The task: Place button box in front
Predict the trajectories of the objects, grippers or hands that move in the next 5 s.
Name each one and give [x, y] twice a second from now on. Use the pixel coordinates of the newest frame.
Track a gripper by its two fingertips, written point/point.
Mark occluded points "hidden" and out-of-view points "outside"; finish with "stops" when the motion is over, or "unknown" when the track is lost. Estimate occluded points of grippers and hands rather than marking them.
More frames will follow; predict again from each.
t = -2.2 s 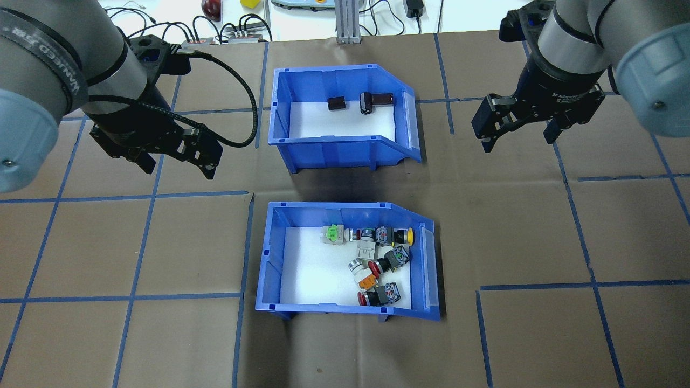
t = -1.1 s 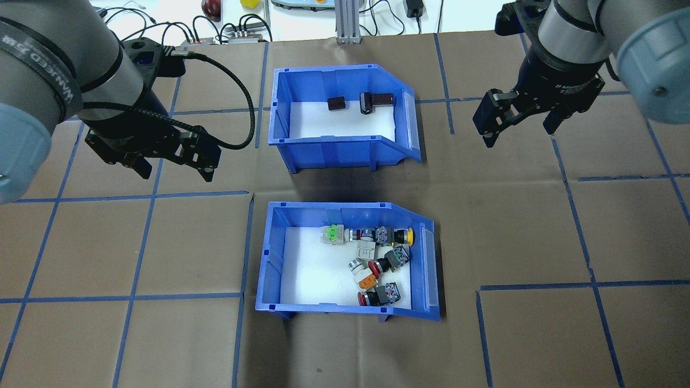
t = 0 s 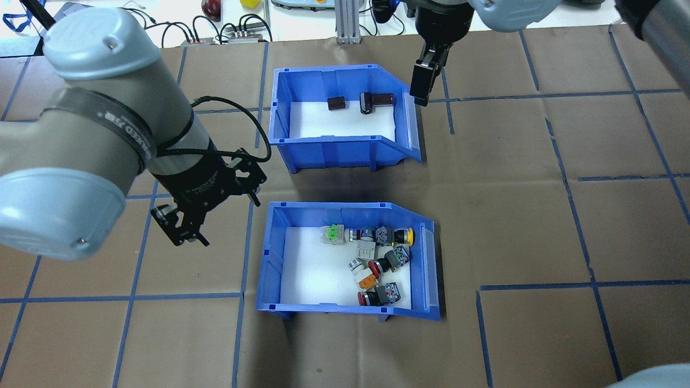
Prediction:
blue bin with push buttons: [347, 260] [347, 260] [347, 260] [347, 260] [347, 260] [348, 262] [349, 262] [335, 217] [329, 155] [335, 106] [354, 100]
blue bin with dark capacitors: [343, 116] [343, 116] [343, 116] [343, 116] [343, 116] [344, 110] [358, 85] [429, 46] [506, 45] [563, 70] [576, 115]
robot's left gripper: [206, 240]/[253, 205] [265, 315]/[293, 265] [304, 336]/[318, 283] [311, 344]/[321, 294] [323, 327]/[328, 296] [336, 311]/[336, 311] [354, 317]/[354, 317] [341, 276]/[341, 276] [319, 203]/[319, 203] [337, 137]/[337, 137] [356, 135]/[356, 135]
robot's right gripper: [421, 102]/[438, 65] [365, 108]/[371, 71] [325, 129]/[326, 94] [325, 145]/[324, 111] [328, 151]/[328, 138] [329, 142]/[329, 139] [343, 114]/[343, 111] [414, 70]/[414, 67] [506, 57]/[505, 54] [571, 101]/[570, 98] [584, 153]/[583, 150]

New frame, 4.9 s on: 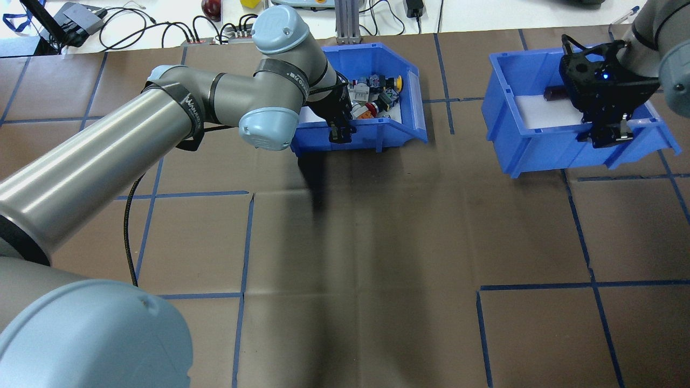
blue bin with push buttons: [351, 98] [361, 108] stops
blue bin with dark capacitors: [576, 110] [576, 132] [573, 150] [560, 179] [524, 201] [467, 209] [408, 216] [393, 224] [392, 231] stops
robot's left gripper: [353, 133]/[353, 133] [362, 145]/[363, 139] [354, 150]/[357, 123] [338, 136]/[343, 105] [272, 146]/[300, 111] [185, 144]/[235, 125] [126, 147]/[178, 143] [126, 138]/[180, 138] [148, 148]/[203, 152] [159, 151]/[213, 156] [161, 150]/[216, 155]
robot's right gripper: [583, 144]/[582, 141] [584, 168]/[582, 164] [581, 184]/[580, 181] [572, 221]/[571, 217] [535, 247]/[534, 243] [458, 249]/[458, 244] [392, 266]/[391, 261] [379, 279]/[379, 265] [379, 298]/[379, 248] [384, 295]/[385, 244] [407, 261]/[417, 210]

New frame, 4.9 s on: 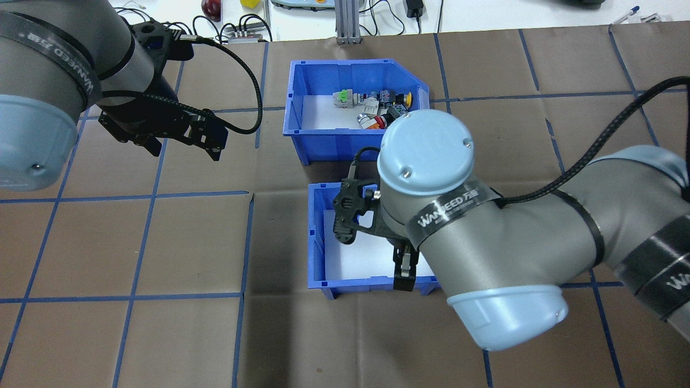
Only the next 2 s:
robot's right gripper: [400, 275]/[406, 222] [435, 211]/[464, 169] [472, 168]/[523, 146] [485, 137]/[544, 130] [489, 133]/[548, 129]

